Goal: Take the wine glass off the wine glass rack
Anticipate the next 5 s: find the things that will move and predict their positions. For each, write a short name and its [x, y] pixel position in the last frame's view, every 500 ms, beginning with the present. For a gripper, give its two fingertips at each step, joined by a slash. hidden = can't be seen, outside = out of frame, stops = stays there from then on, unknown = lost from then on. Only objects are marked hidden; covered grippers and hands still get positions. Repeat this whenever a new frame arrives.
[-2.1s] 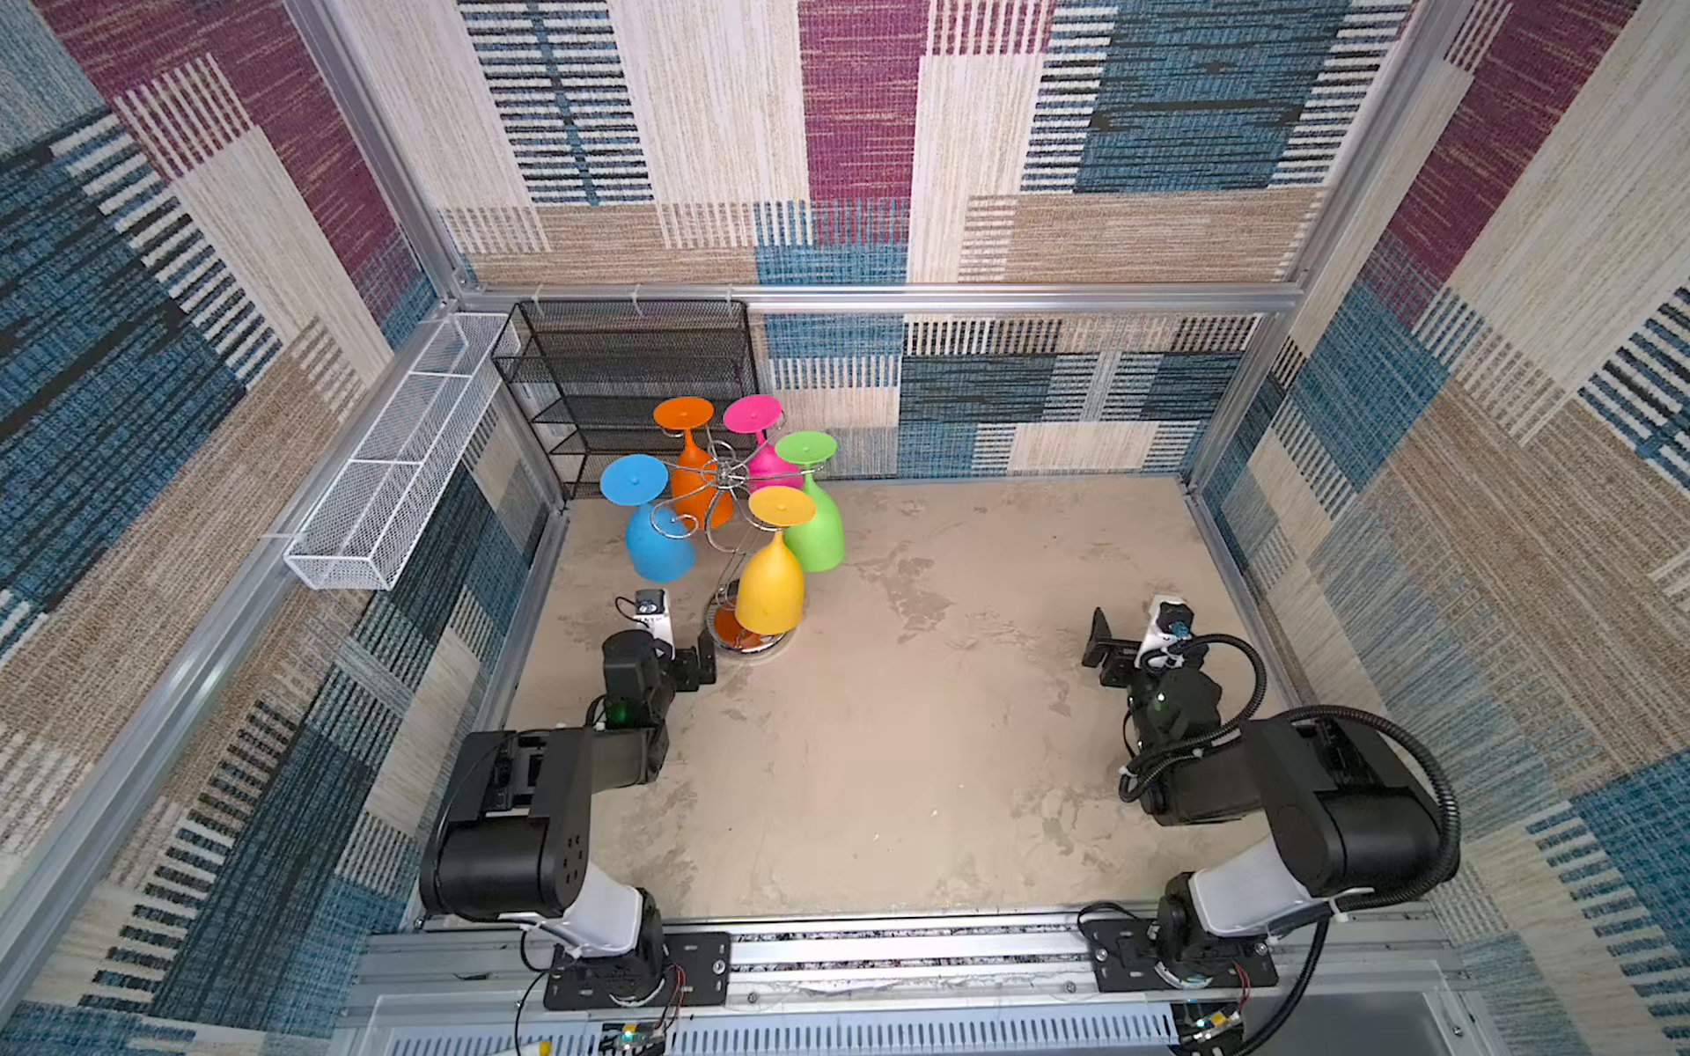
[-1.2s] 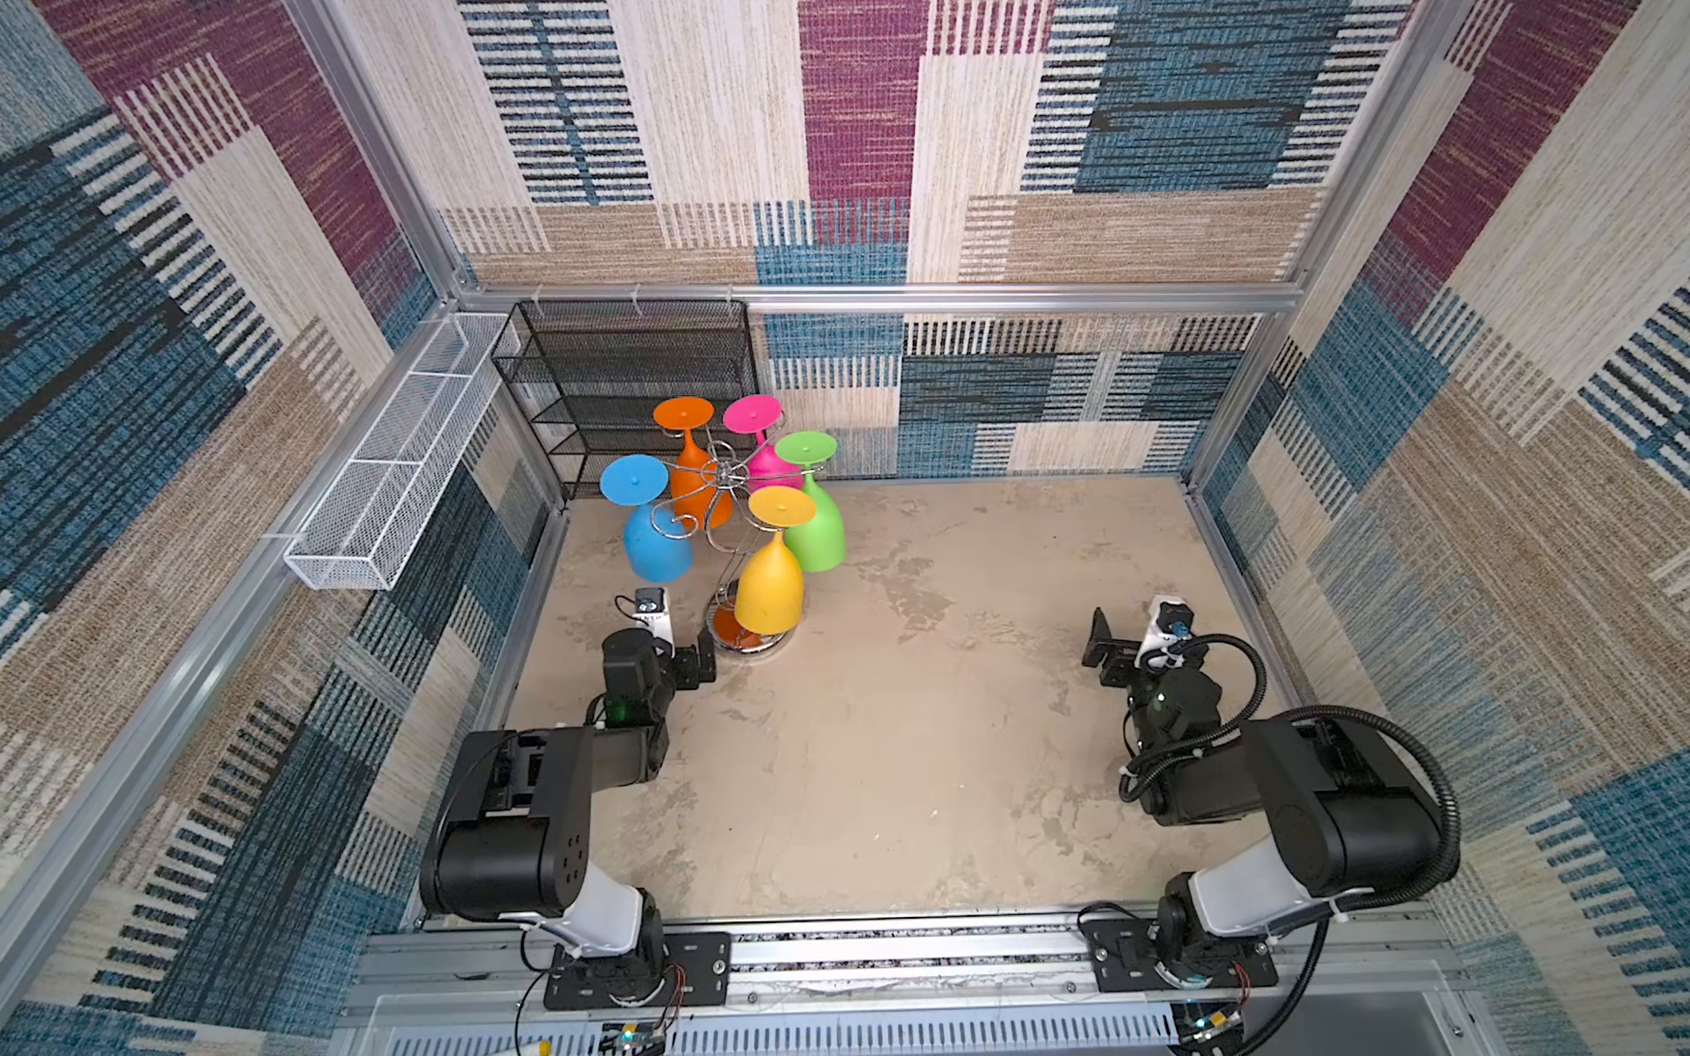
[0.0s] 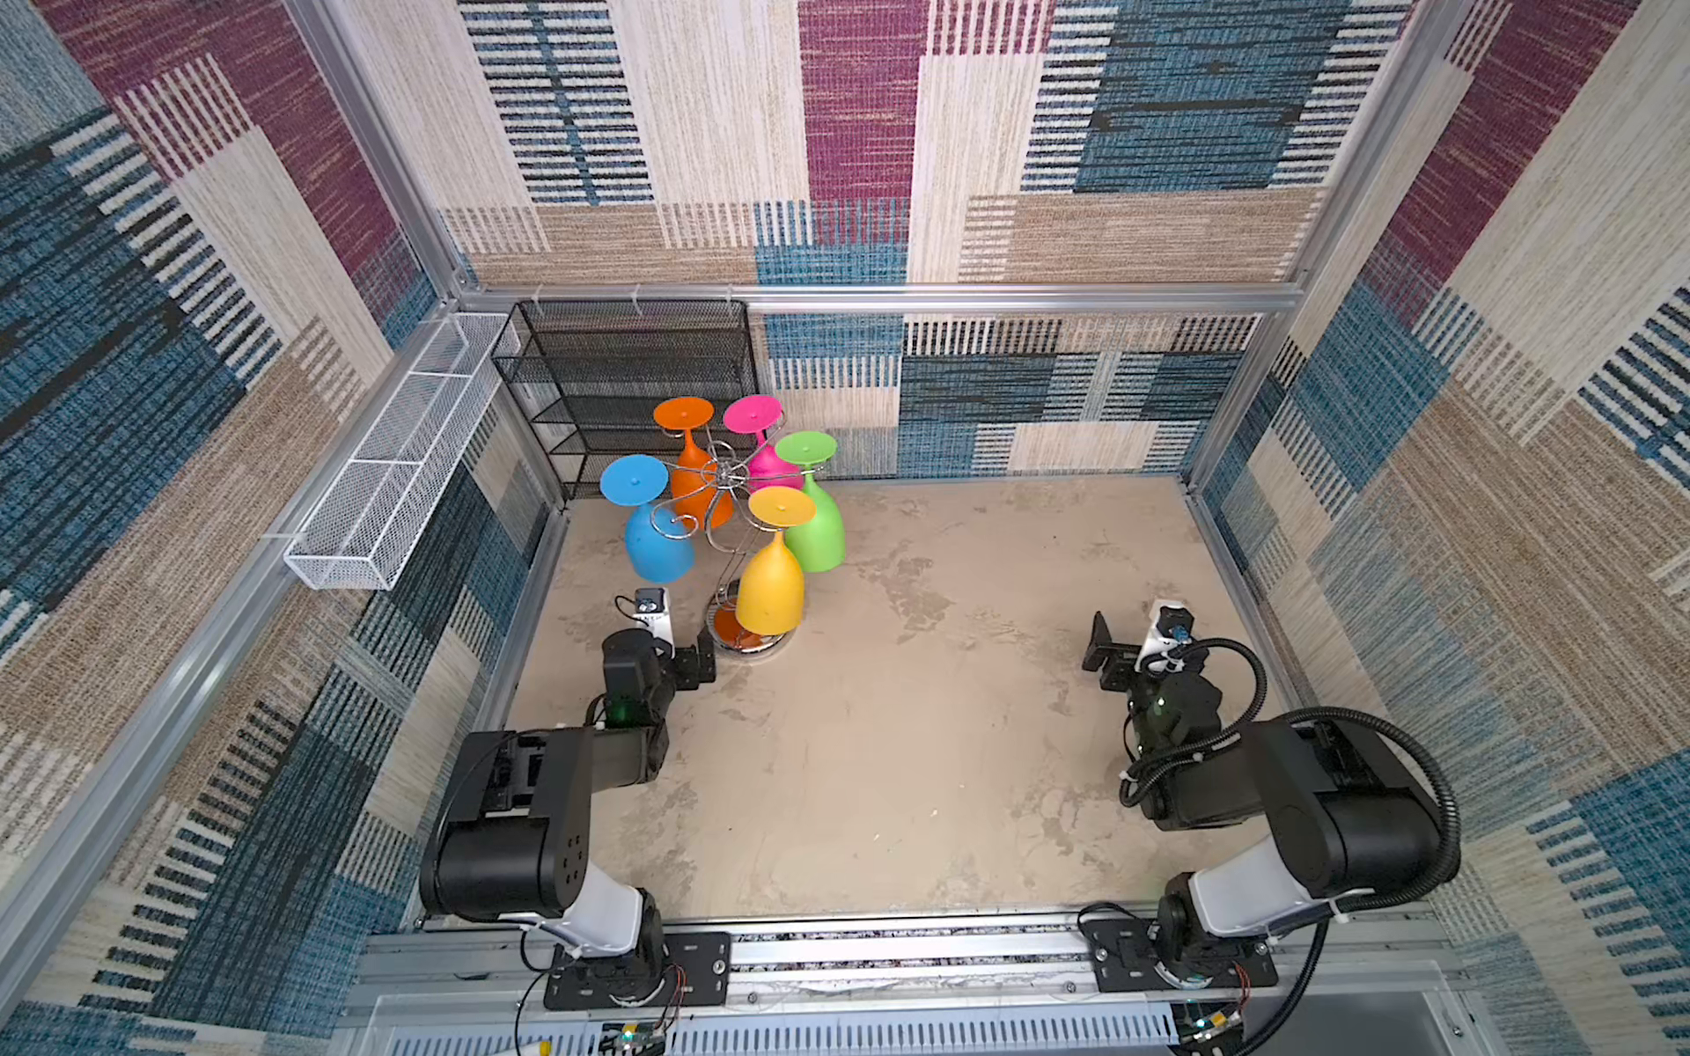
robot's left gripper: [641, 632]/[705, 631] [648, 639]/[713, 640] [631, 627]/[701, 624] [549, 635]/[629, 608] [551, 580]/[643, 561] [663, 464]/[742, 482] [725, 504]/[786, 539] [720, 514]/[782, 553] stops
robot's right gripper: [1099, 616]/[1168, 624] [1098, 622]/[1169, 627] [1105, 613]/[1180, 619] [1115, 602]/[1192, 611] [1052, 528]/[1127, 526] [910, 476]/[963, 475] [864, 472]/[892, 495] [832, 497]/[848, 529] [821, 504]/[830, 535] [816, 492]/[821, 523] [803, 500]/[808, 527]

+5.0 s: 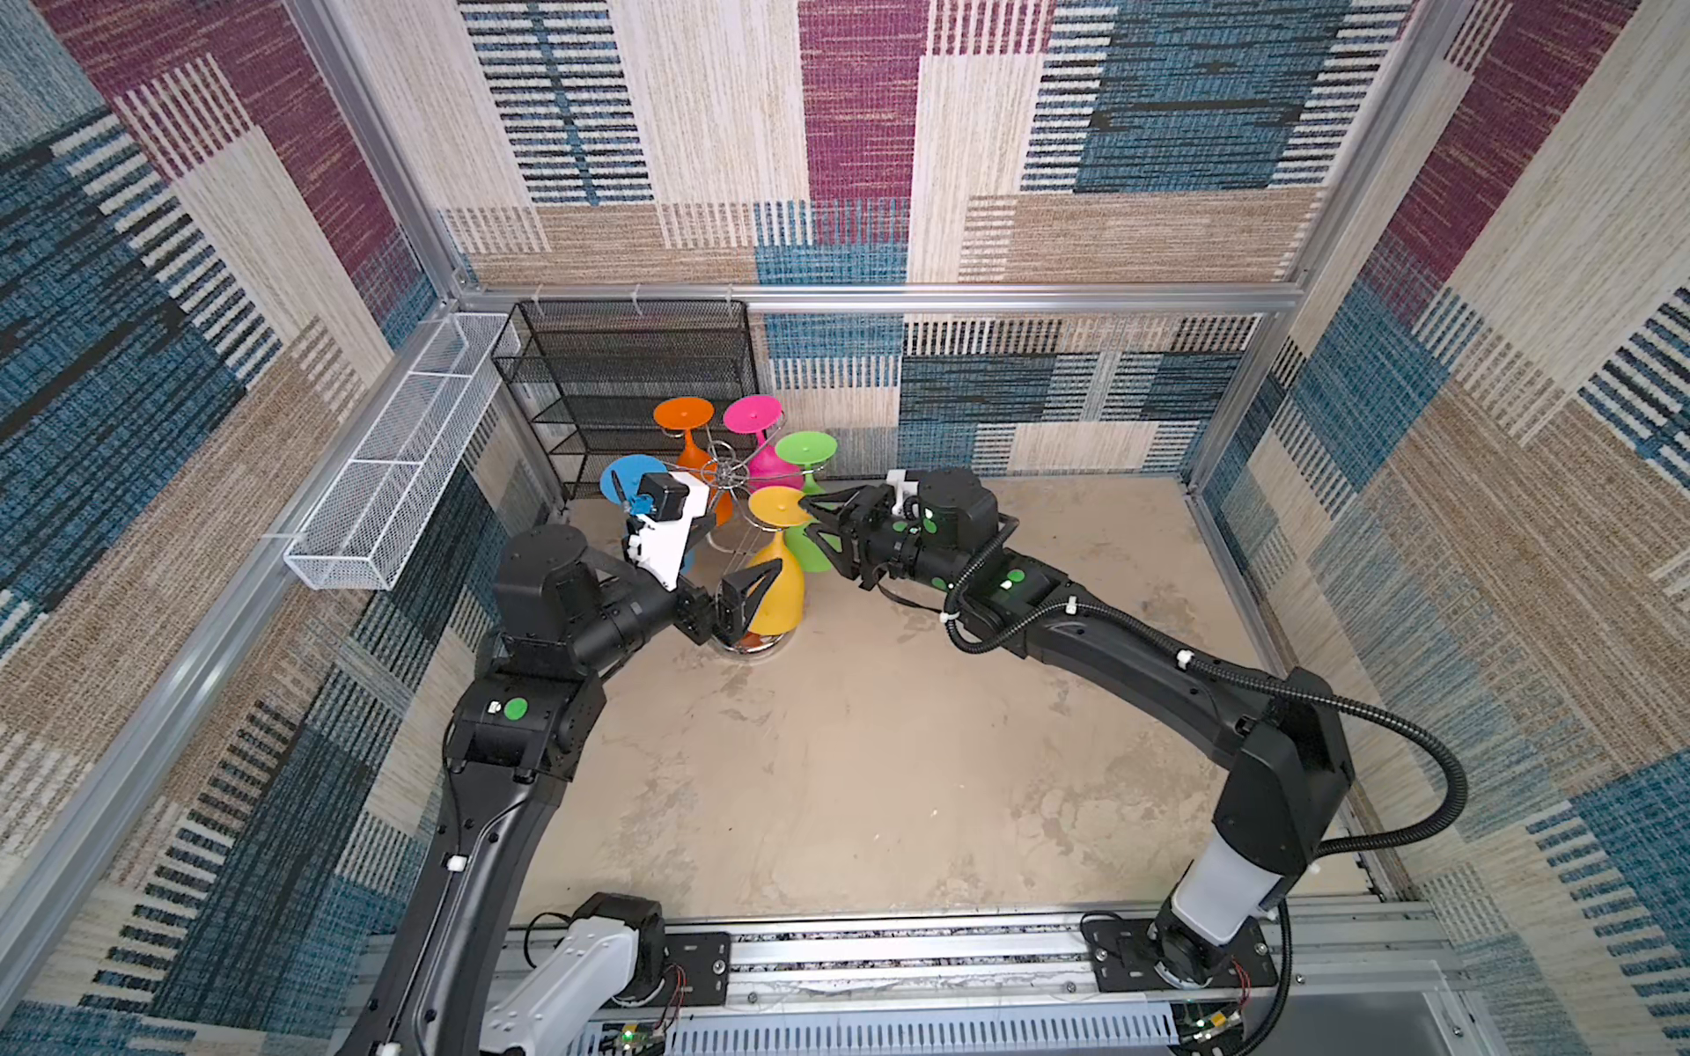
yellow wine glass: [771, 568] [771, 568] [775, 559] [778, 547] [775, 541] [774, 550] [777, 552] [762, 549] [760, 540] [769, 535] [785, 532]
robot's left gripper: [716, 519]/[779, 563] [720, 520]/[781, 564] [713, 518]/[777, 563] [683, 506]/[753, 543] [672, 501]/[743, 535] stops
robot's right gripper: [802, 500]/[807, 527] [797, 501]/[799, 515] [801, 496]/[801, 498] [804, 483]/[805, 485] [792, 476]/[792, 478] [795, 490]/[795, 492] [792, 491]/[793, 493] [770, 489]/[770, 491] [768, 484]/[769, 486] [778, 477]/[779, 479] [799, 476]/[799, 478]

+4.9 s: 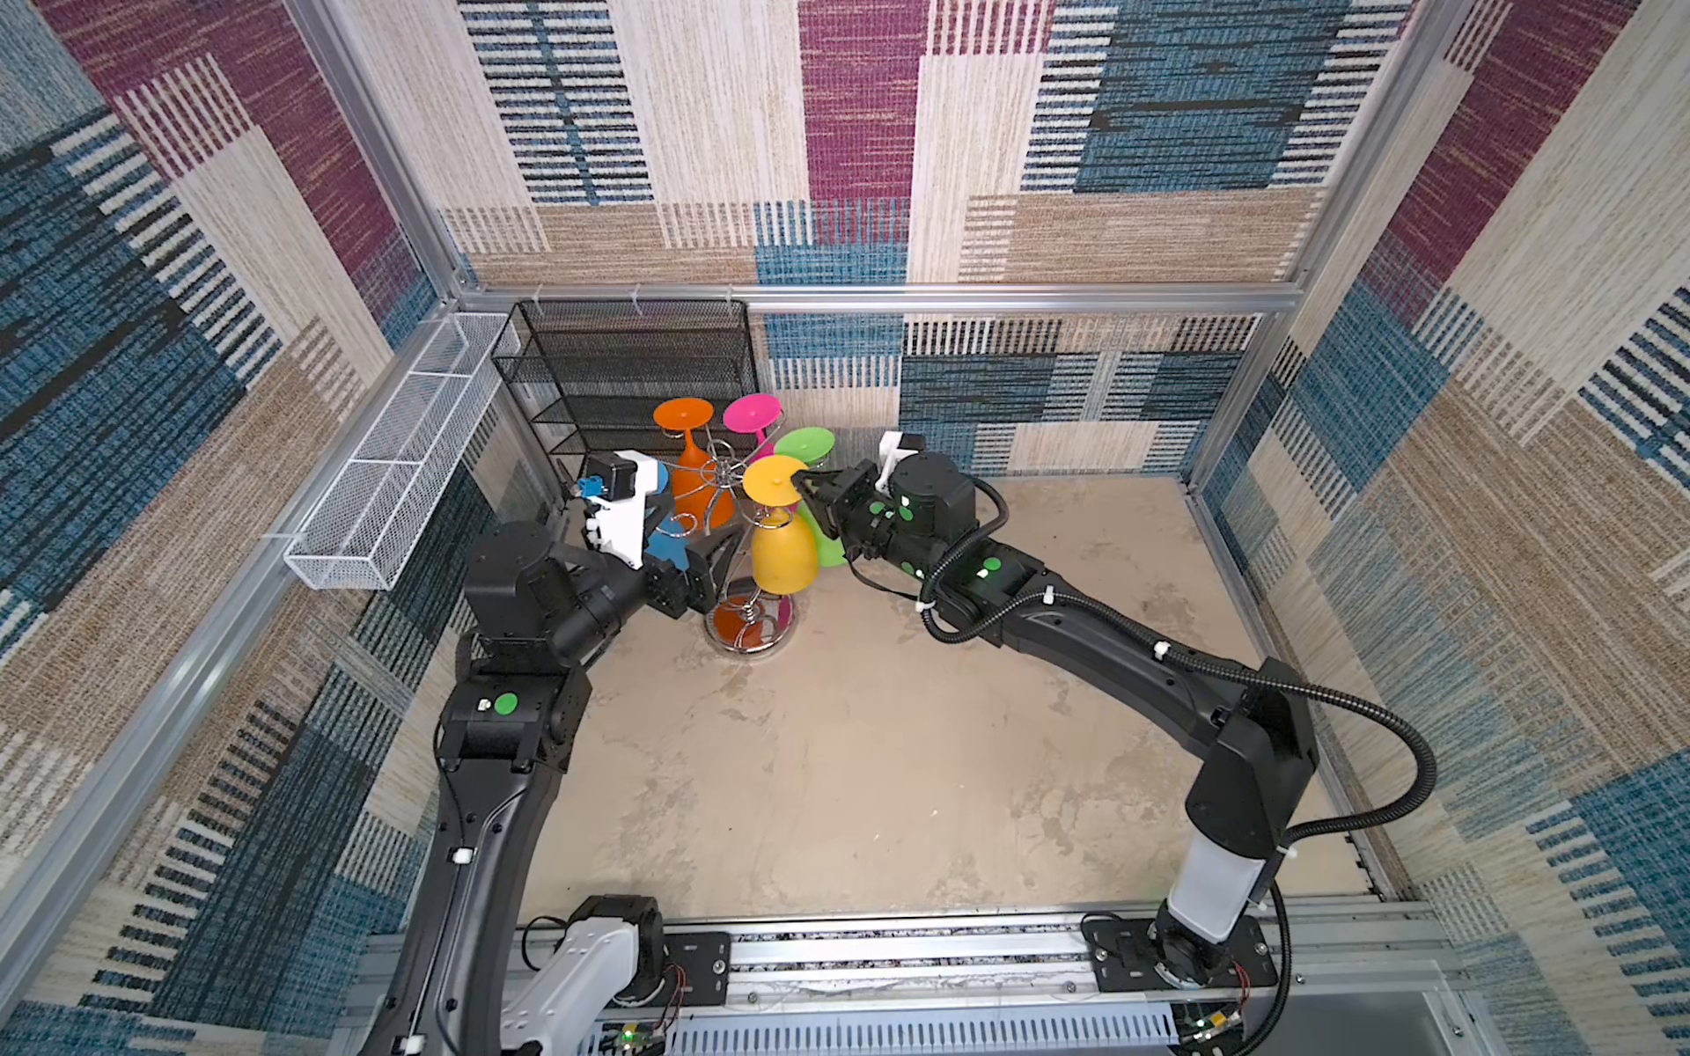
yellow wine glass: [782, 531] [798, 539] [832, 561] [888, 582] [991, 595] [1097, 584] [1148, 558] [1161, 539] [1143, 528] [1111, 520] [1107, 506]
robot's left gripper: [673, 498]/[740, 528] [677, 499]/[743, 528] [682, 499]/[746, 529] [690, 501]/[752, 532] [714, 506]/[773, 540] [817, 527]/[871, 571] [901, 565]/[955, 594] [947, 556]/[997, 549] [972, 554]/[1009, 530] [985, 547]/[1009, 519] [994, 547]/[1015, 521]
robot's right gripper: [795, 476]/[796, 478] [811, 483]/[812, 485] [846, 508]/[847, 510] [899, 536]/[899, 538] [1006, 568]/[1007, 570] [1094, 584]/[1096, 584] [1098, 583]/[1101, 582] [1086, 587]/[1090, 586] [1047, 592]/[1050, 590] [1022, 591]/[1024, 589] [1021, 584]/[1023, 582]

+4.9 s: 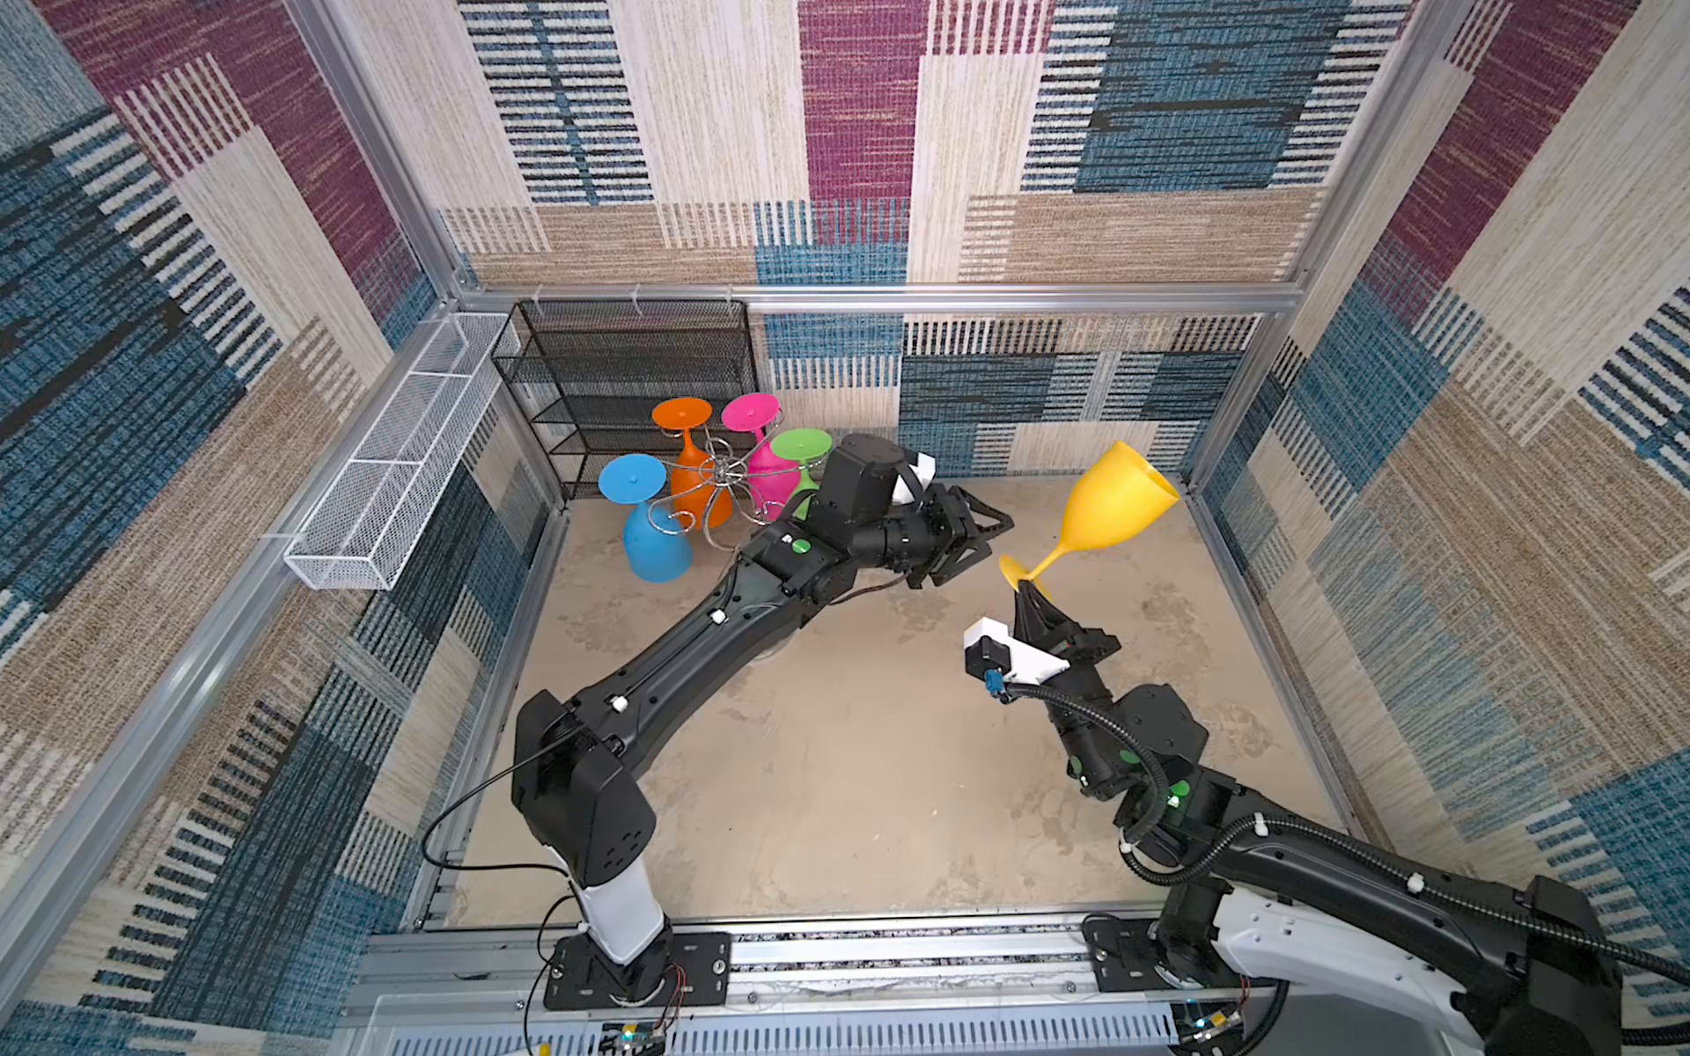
yellow wine glass: [1106, 507] [1111, 502] [1109, 502] [1077, 506] [1068, 507] [1088, 514] [1093, 497] [1085, 505] [1077, 517] [1069, 551] [1072, 557]
robot's left gripper: [991, 548]/[1013, 522] [1002, 557]/[1020, 535] [1009, 563]/[1025, 544] [1014, 564]/[1028, 546] [1016, 569]/[1021, 562] [1021, 561]/[1023, 558] [1025, 540]/[1027, 537] [1021, 548]/[1023, 545] [1021, 559]/[1023, 556] [1014, 572]/[1016, 570] [1006, 574]/[1009, 572]
robot's right gripper: [1019, 586]/[1021, 584] [1025, 582]/[1027, 581] [1027, 584]/[1028, 583] [1009, 592]/[1010, 590] [1000, 590]/[1002, 589] [998, 594]/[1006, 584] [1008, 611]/[1040, 575] [1016, 574]/[1068, 531] [1030, 491]/[1104, 456] [1031, 467]/[1092, 458] [1063, 459]/[1113, 464]

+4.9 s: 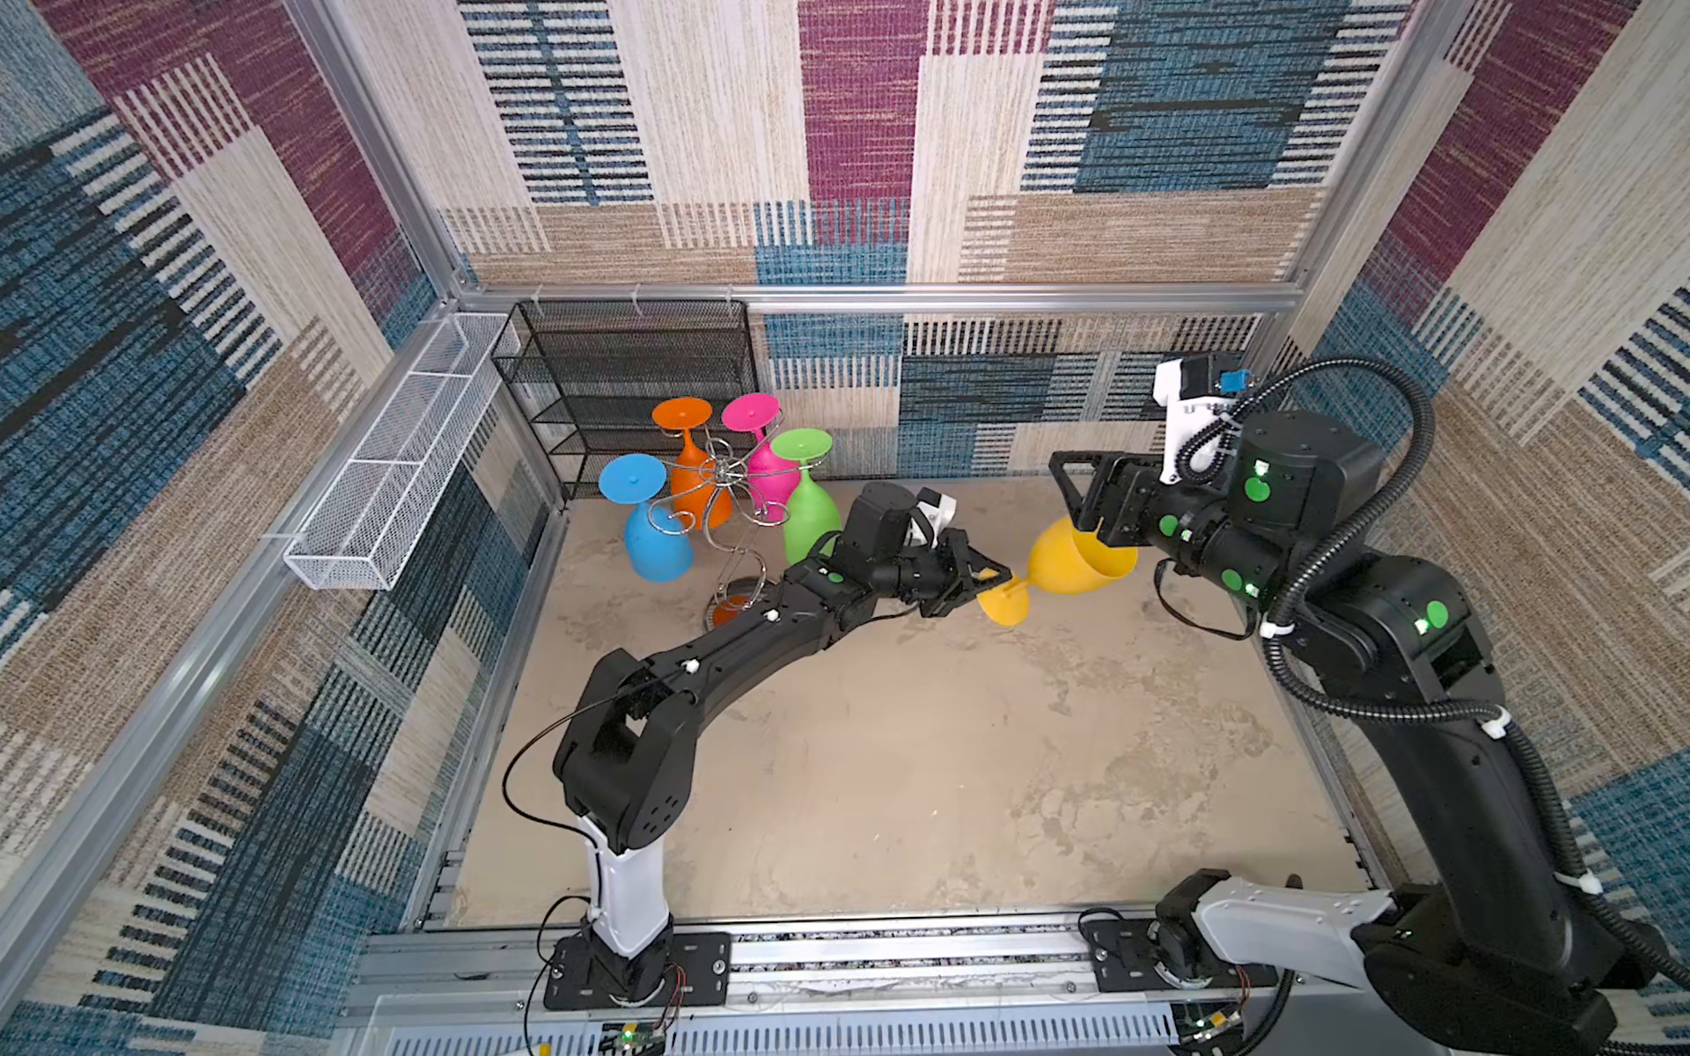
yellow wine glass: [1069, 562] [1077, 544] [1069, 528] [1067, 520] [1062, 523] [1062, 519] [1069, 503] [1076, 487] [1081, 475] [1076, 476] [1066, 488]
robot's left gripper: [1008, 575]/[1010, 573] [1013, 554]/[1016, 552] [1006, 536]/[1008, 534] [1002, 527]/[1005, 525] [999, 528]/[1002, 526] [997, 532]/[1000, 530] [996, 540]/[999, 538] [991, 536]/[999, 531] [984, 548]/[1014, 530] [977, 553]/[1027, 556] [925, 627]/[974, 648]
robot's right gripper: [1054, 458]/[1106, 461] [1091, 468]/[1135, 479] [1136, 456]/[1168, 472] [1127, 477]/[1150, 489] [1082, 495]/[1105, 504] [1059, 510]/[1082, 517] [1049, 508]/[1060, 509] [1056, 492]/[1059, 492] [1095, 444]/[1098, 445] [1071, 442]/[1074, 442] [1062, 452]/[1065, 453]

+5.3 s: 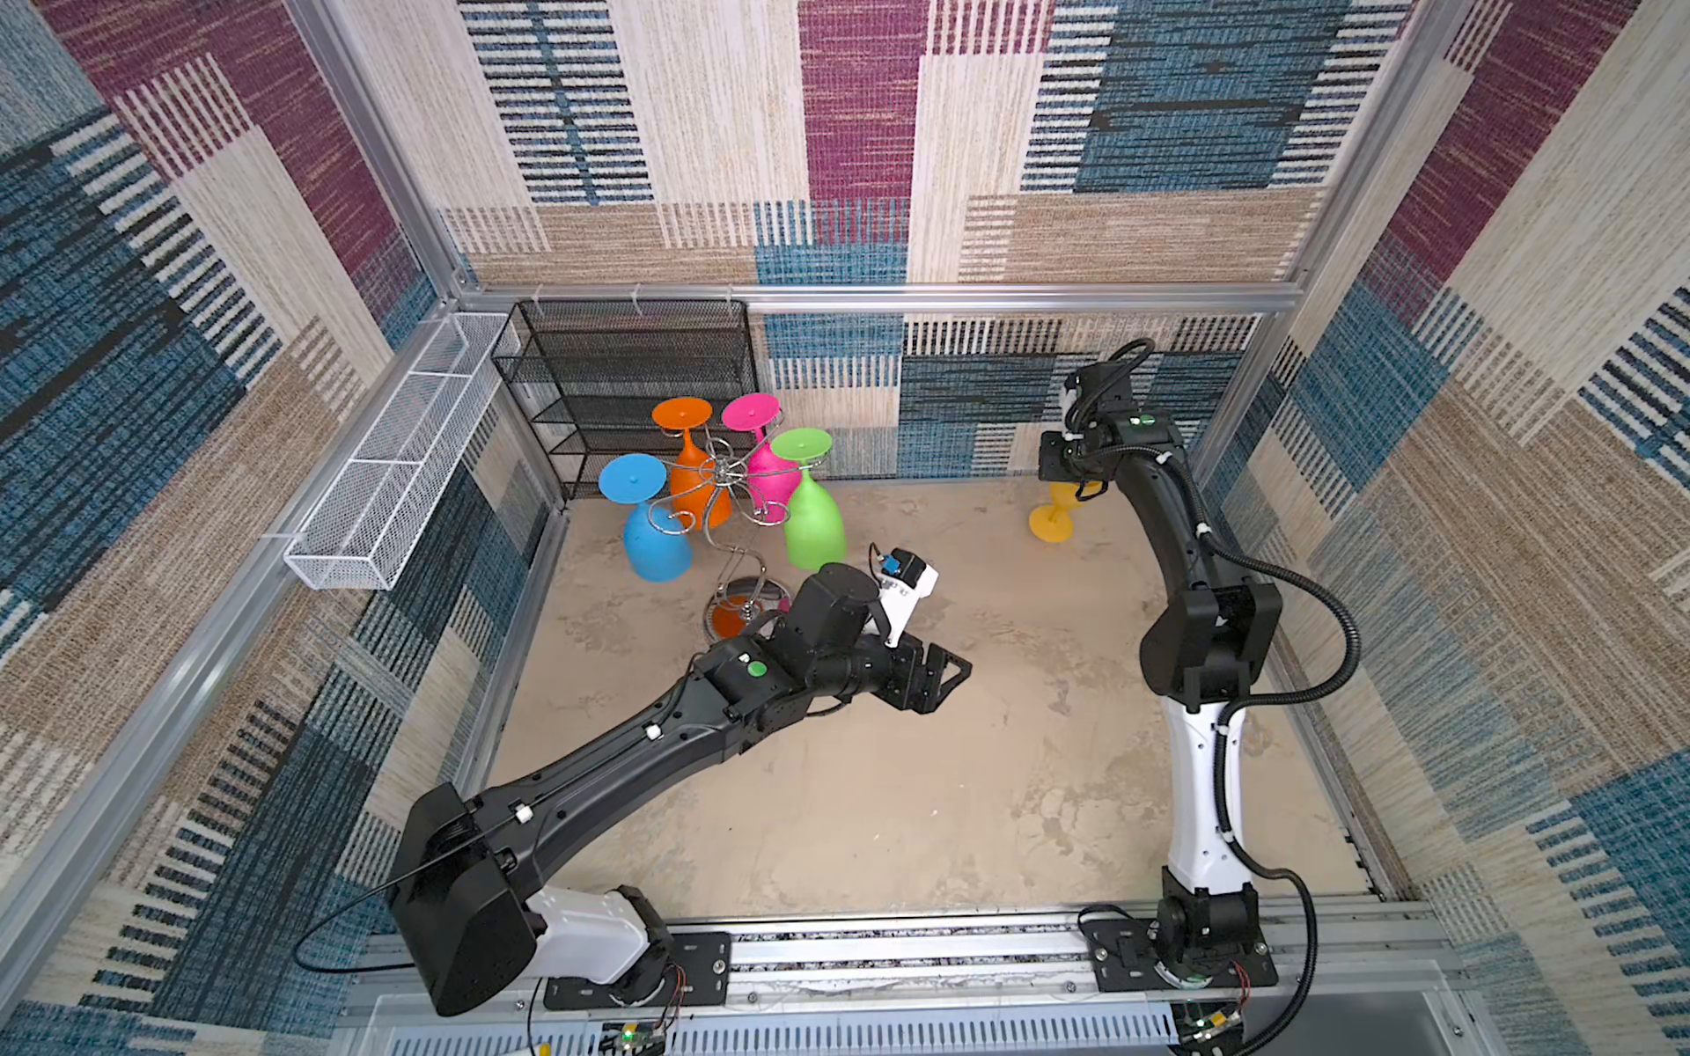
robot's left gripper: [922, 647]/[970, 671] [938, 645]/[984, 666] [944, 623]/[994, 647] [904, 581]/[965, 605] [764, 504]/[831, 503] [599, 509]/[652, 479] [581, 531]/[590, 492] [599, 500]/[598, 466] [621, 494]/[622, 465] [620, 484]/[620, 477] [619, 487]/[619, 484]
robot's right gripper: [1054, 463]/[1057, 463] [1046, 472]/[1054, 472] [1029, 450]/[1071, 449] [1012, 418]/[1071, 413] [994, 451]/[1053, 447] [888, 527]/[942, 503] [818, 613]/[867, 560] [824, 612]/[875, 560] stops

